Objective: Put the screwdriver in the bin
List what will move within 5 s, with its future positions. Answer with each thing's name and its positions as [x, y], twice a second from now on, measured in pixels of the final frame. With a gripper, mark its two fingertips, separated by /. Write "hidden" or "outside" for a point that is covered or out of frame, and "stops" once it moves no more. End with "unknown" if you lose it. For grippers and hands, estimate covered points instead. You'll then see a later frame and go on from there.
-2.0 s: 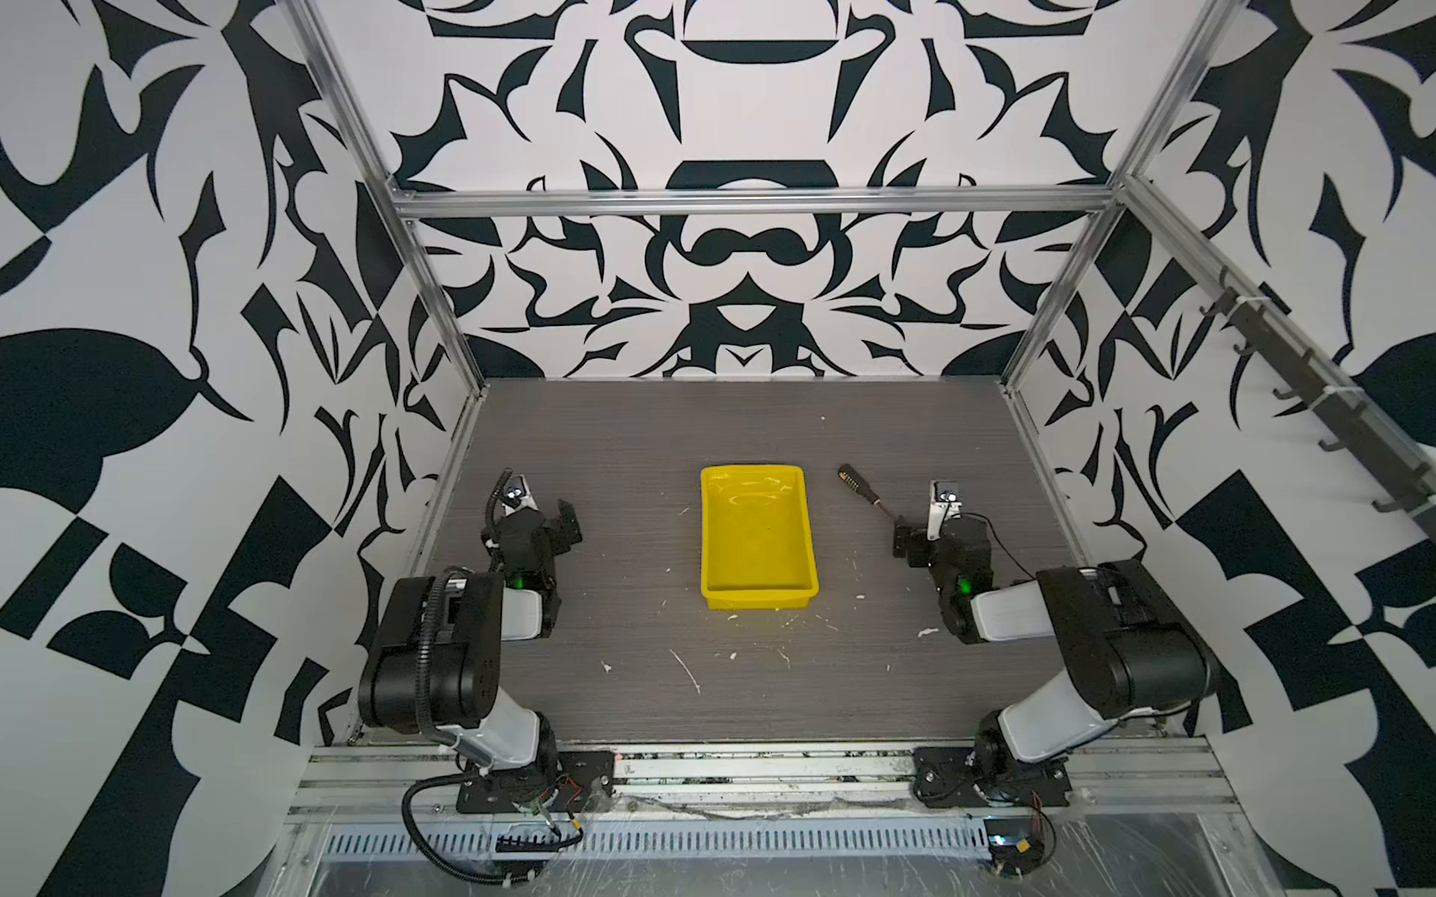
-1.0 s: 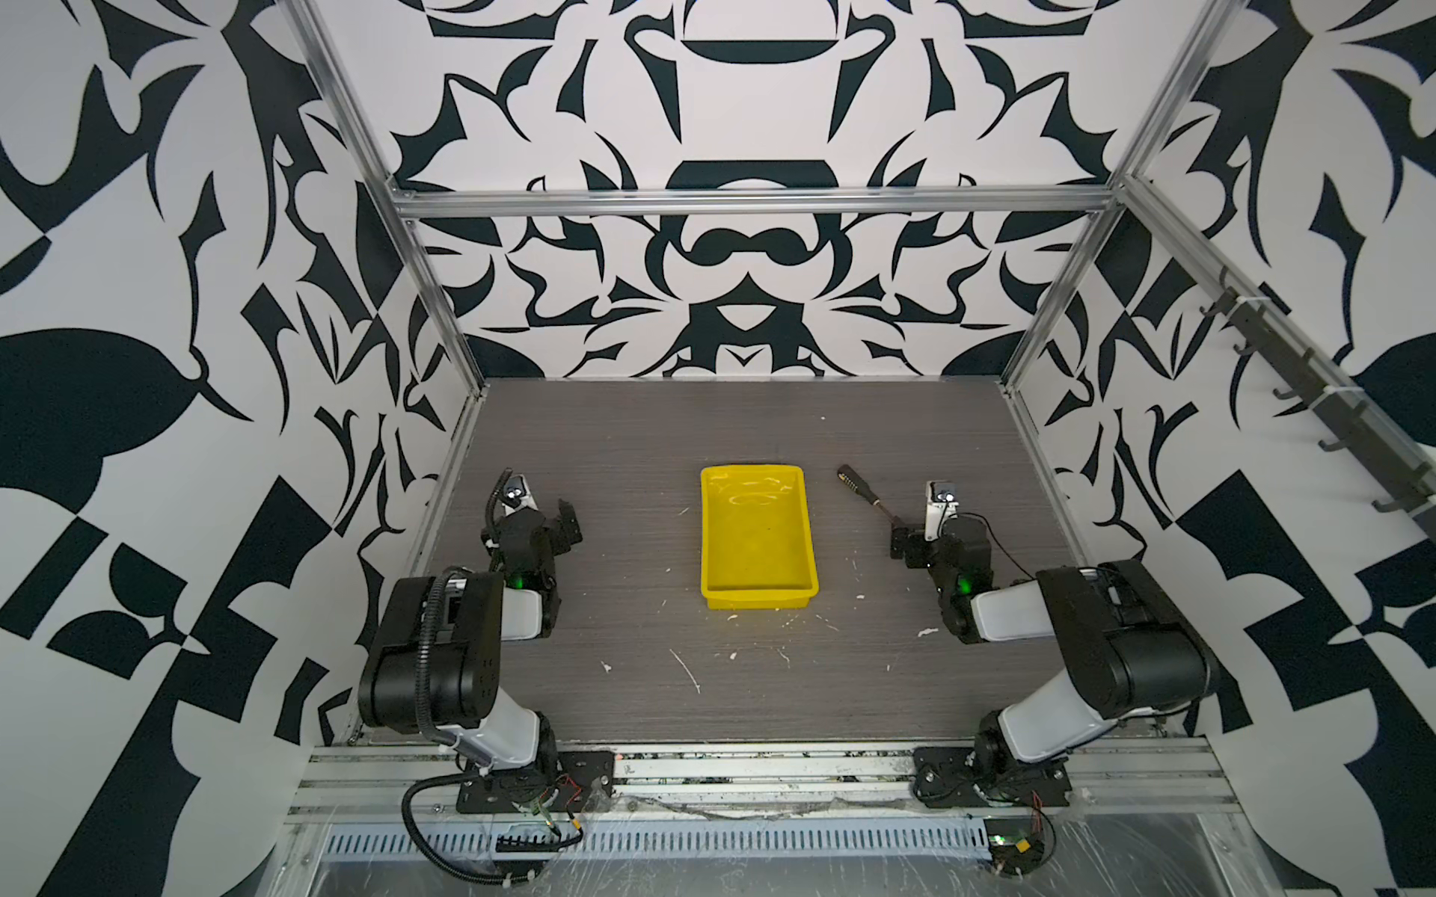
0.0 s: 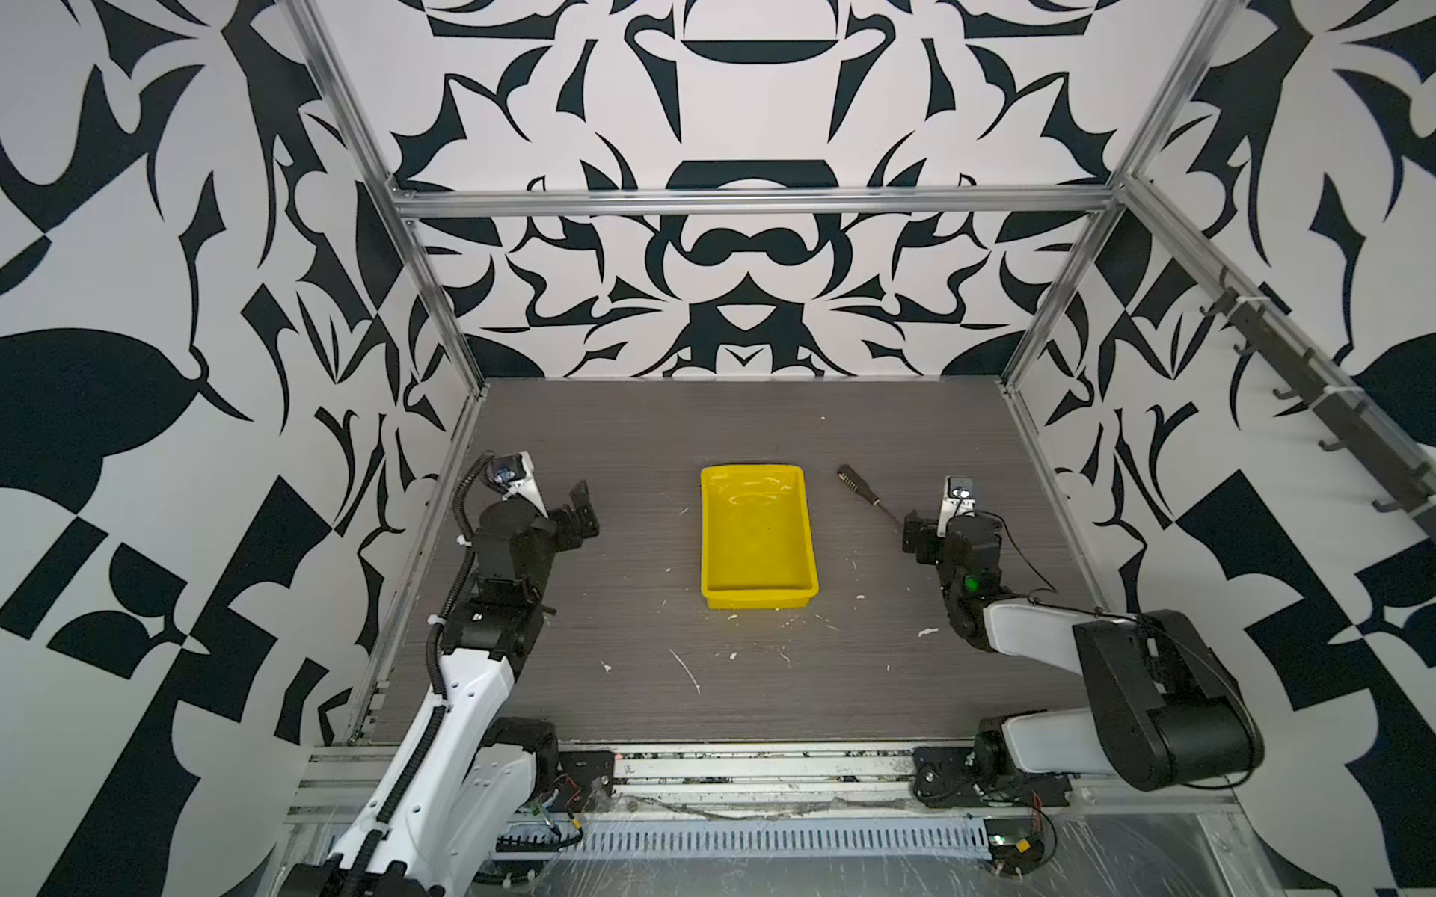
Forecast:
black-handled screwdriver: [871, 496] [871, 496] [871, 496] [871, 496] [871, 496] [871, 496] [871, 496] [871, 496] [871, 502] [866, 509] [866, 533]
left gripper: [518, 484]/[583, 480] [522, 520]/[572, 517] [530, 547]/[566, 546] [538, 559]/[569, 559] stops
right gripper: [911, 511]/[972, 511] [932, 494]/[988, 502] [919, 541]/[963, 550] [919, 548]/[960, 557] [904, 540]/[936, 538] [878, 529]/[897, 508] [848, 496]/[870, 477] [844, 487]/[868, 473] [852, 493]/[868, 486] [855, 495]/[871, 493] [856, 521]/[874, 521]

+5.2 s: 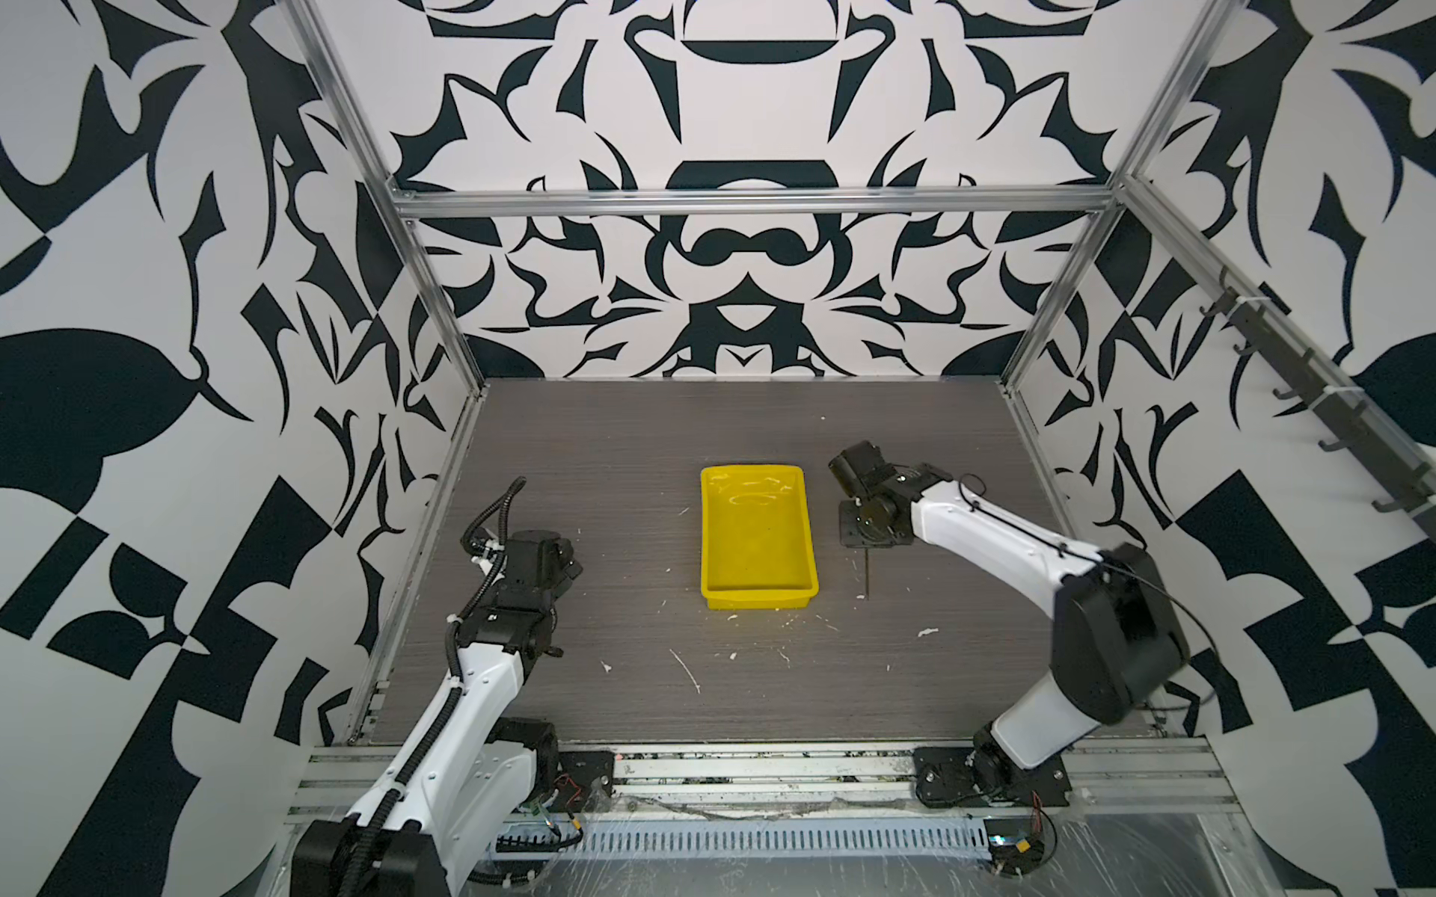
black-handled screwdriver: [866, 545] [789, 535] [757, 536] stops
right gripper: [857, 534]/[875, 534] [780, 523]/[798, 523] [748, 522]/[766, 522] [743, 515]/[761, 515] [743, 512]/[763, 513] [786, 497]/[808, 501] [867, 499]/[905, 505] [915, 523]/[975, 525] [898, 540]/[966, 531] [895, 532]/[960, 525] [898, 517]/[962, 517]

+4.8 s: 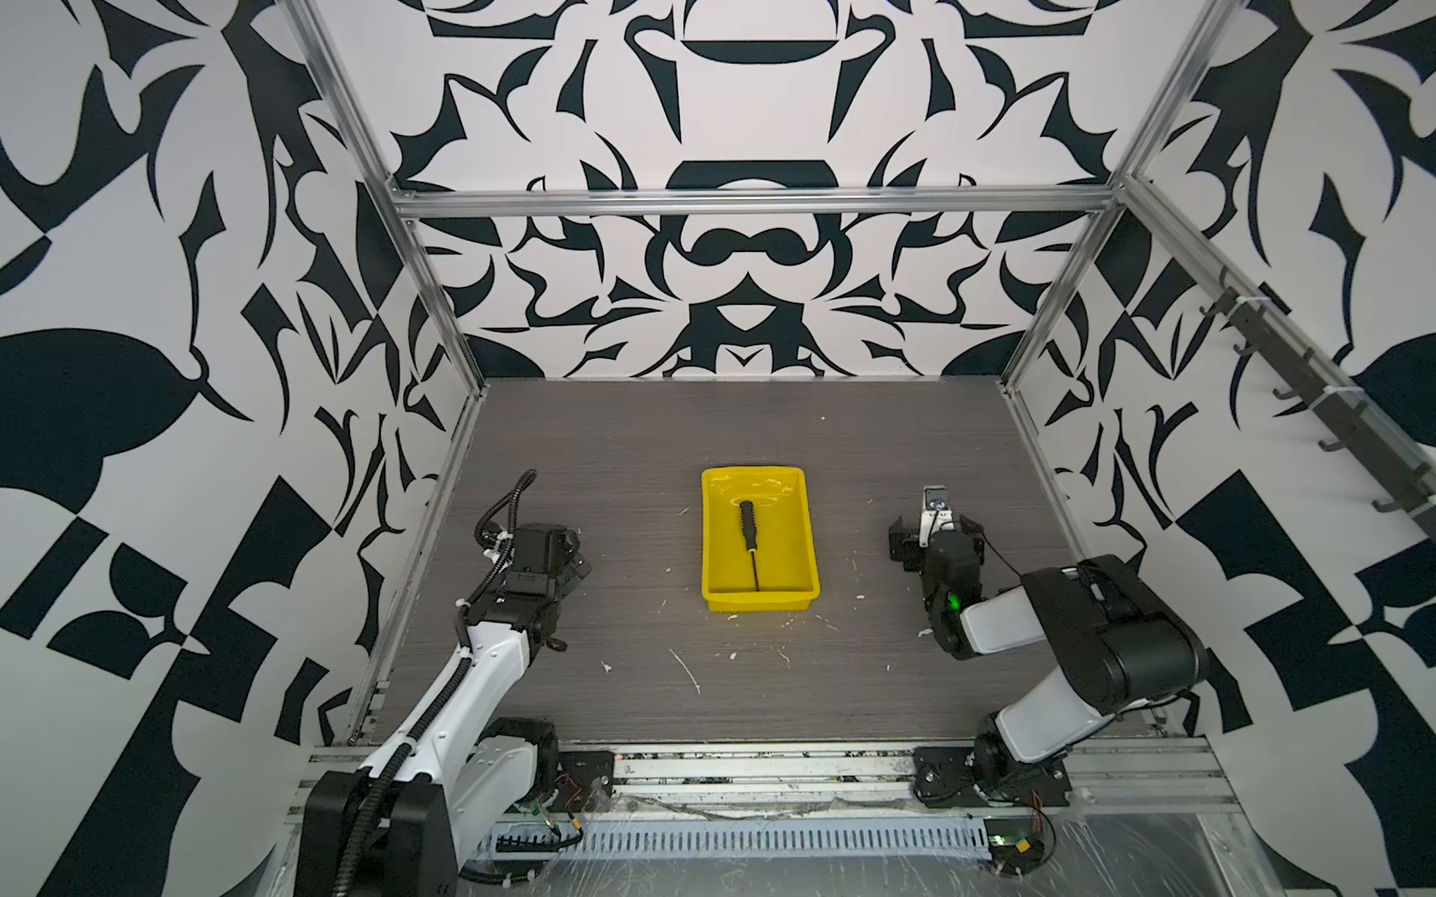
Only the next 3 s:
left gripper: [552, 563]/[586, 563] [550, 533]/[586, 533] [535, 511]/[581, 509] [525, 508]/[578, 505] [516, 505]/[572, 503] stops

